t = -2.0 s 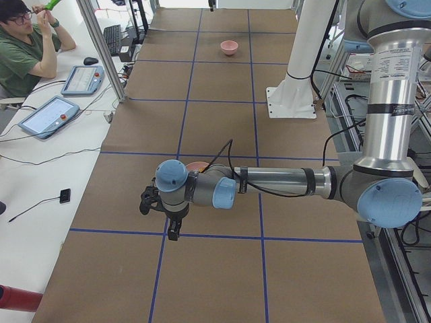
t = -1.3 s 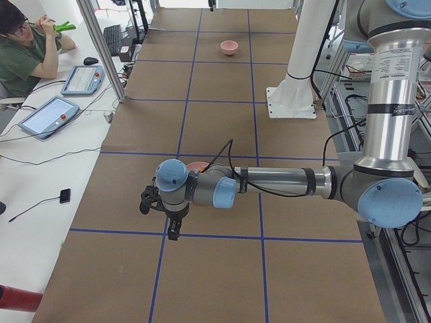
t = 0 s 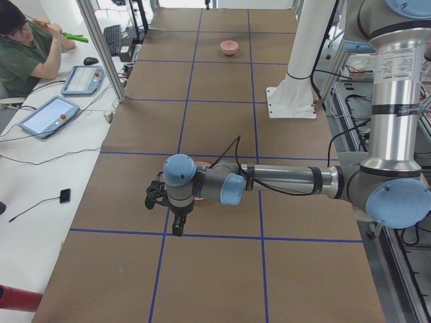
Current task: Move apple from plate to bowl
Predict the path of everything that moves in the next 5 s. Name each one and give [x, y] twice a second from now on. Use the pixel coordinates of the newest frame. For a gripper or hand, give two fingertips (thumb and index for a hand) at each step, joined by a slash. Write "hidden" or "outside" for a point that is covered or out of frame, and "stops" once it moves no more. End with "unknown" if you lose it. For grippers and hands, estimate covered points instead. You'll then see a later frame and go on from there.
small pink bowl: [229, 48] [229, 48] [229, 48] [229, 48] [229, 48] [229, 48] [223, 46] [212, 42] [206, 42] [201, 44] [196, 46]
hand on the left: [53, 28]/[61, 30] [52, 26]/[57, 25] [51, 24]/[54, 19] [50, 23]/[51, 14] [51, 25]/[54, 17] [52, 27]/[56, 19] [55, 28]/[60, 20] [59, 29]/[65, 22] [58, 29]/[63, 21] [56, 27]/[60, 19] [54, 26]/[57, 17]
robot's left gripper: [180, 232]/[186, 208] [179, 231]/[185, 208] [177, 224]/[184, 202] [177, 220]/[184, 198] [175, 218]/[183, 196] [174, 217]/[182, 195] [171, 205]/[177, 184] [180, 187]/[182, 168] [189, 179]/[190, 162] [195, 177]/[195, 161] [199, 180]/[199, 164]
robot's right gripper: [211, 12]/[212, 5] [206, 17]/[206, 11] [213, 30]/[211, 26] [225, 40]/[222, 37] [229, 46]/[226, 42] [229, 47]/[228, 46] [226, 45]/[226, 45] [215, 41]/[215, 41] [205, 41]/[206, 40] [202, 42]/[202, 42] [200, 45]/[200, 45]

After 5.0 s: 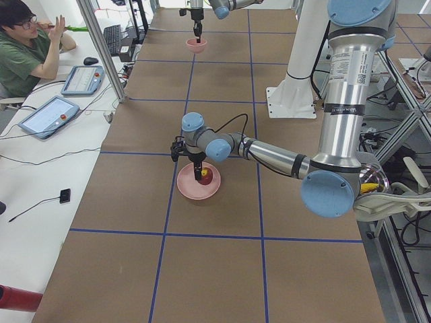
red and yellow apple: [205, 176] [205, 176] [205, 175] [205, 171] [203, 148] [200, 134] [197, 124] [196, 114] [196, 103] [195, 93] [195, 89]
small pink bowl: [196, 46] [194, 51] [192, 57] [194, 62] hidden hidden hidden [195, 96] stops
hand on the left: [54, 26]/[57, 17] [52, 25]/[54, 15] [51, 24]/[52, 14] [51, 24]/[52, 15] [52, 25]/[53, 9] [53, 25]/[56, 8] [54, 24]/[59, 10] [55, 25]/[61, 13] [55, 25]/[60, 16] [55, 26]/[59, 19] [54, 26]/[59, 21]
hand on the right: [45, 27]/[38, 24] [45, 27]/[38, 24] [45, 27]/[38, 24] [45, 27]/[37, 24] [57, 29]/[59, 20] [62, 30]/[66, 18] [62, 30]/[67, 19] [62, 29]/[65, 19] [62, 29]/[61, 21] [61, 28]/[56, 22] [61, 28]/[54, 23]
robot's left gripper: [199, 180]/[199, 164] [202, 182]/[203, 167] [204, 183]/[204, 170] [204, 180]/[204, 167] [203, 158]/[203, 146] [199, 136]/[199, 125] [198, 129]/[197, 118] [196, 117]/[194, 107] [198, 97]/[195, 88] [194, 91]/[192, 81] [198, 96]/[196, 87]
robot's right gripper: [200, 45]/[200, 45] [197, 49]/[197, 49] [196, 55]/[196, 55] [197, 60]/[197, 60] [197, 72]/[197, 72] [194, 84]/[194, 84] [197, 91]/[197, 91] [194, 89]/[195, 84] [185, 69]/[188, 63] [183, 53]/[187, 48] [185, 45]/[187, 40]

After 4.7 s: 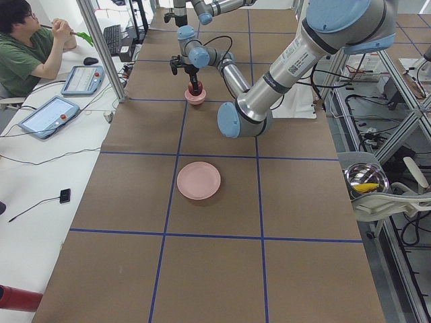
hand on the right: [61, 28]/[54, 23] [61, 28]/[54, 23] [61, 28]/[55, 23] [55, 23]/[49, 18] [46, 16]/[40, 10] [44, 15]/[38, 10] [45, 17]/[37, 13] [45, 19]/[37, 16] [42, 20]/[34, 16] stops
robot's left gripper: [196, 93]/[194, 84] [198, 95]/[196, 86] [197, 96]/[195, 87] [195, 99]/[193, 89] [189, 94]/[188, 84] [181, 105]/[182, 94] [163, 143]/[168, 128] [151, 191]/[158, 172] [157, 226]/[164, 203] [168, 240]/[175, 216] [178, 234]/[184, 210]
robot's right gripper: [184, 49]/[186, 44] [186, 44]/[187, 38] [188, 43]/[188, 37] [188, 42]/[188, 36] [187, 37]/[188, 31] [193, 29]/[193, 23] [201, 18]/[202, 12] [206, 14]/[207, 8] [210, 11]/[211, 6] stops

